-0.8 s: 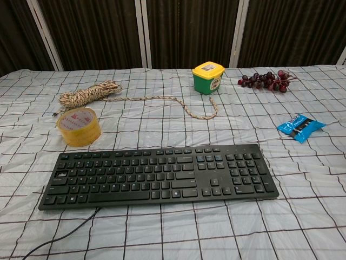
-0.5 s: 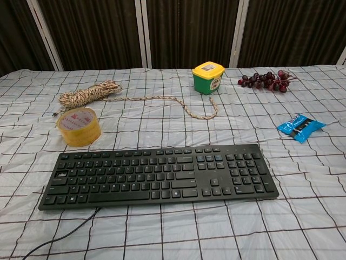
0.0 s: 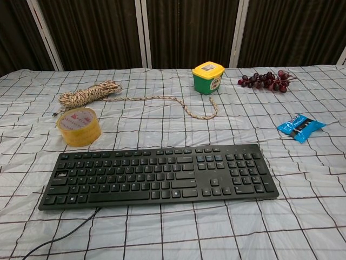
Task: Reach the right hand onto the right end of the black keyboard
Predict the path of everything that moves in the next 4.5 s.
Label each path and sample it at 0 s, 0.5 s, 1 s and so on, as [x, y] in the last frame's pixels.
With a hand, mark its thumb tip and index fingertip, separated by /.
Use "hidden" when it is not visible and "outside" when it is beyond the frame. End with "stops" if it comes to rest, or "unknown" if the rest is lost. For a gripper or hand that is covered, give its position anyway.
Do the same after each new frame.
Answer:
right robot hand: outside outside outside [299, 156]/[270, 121] [273, 168]/[252, 143] [269, 172]/[250, 152] [267, 174]/[249, 156] [266, 176]/[249, 157] [264, 165]/[247, 144] [319, 144]/[287, 85]

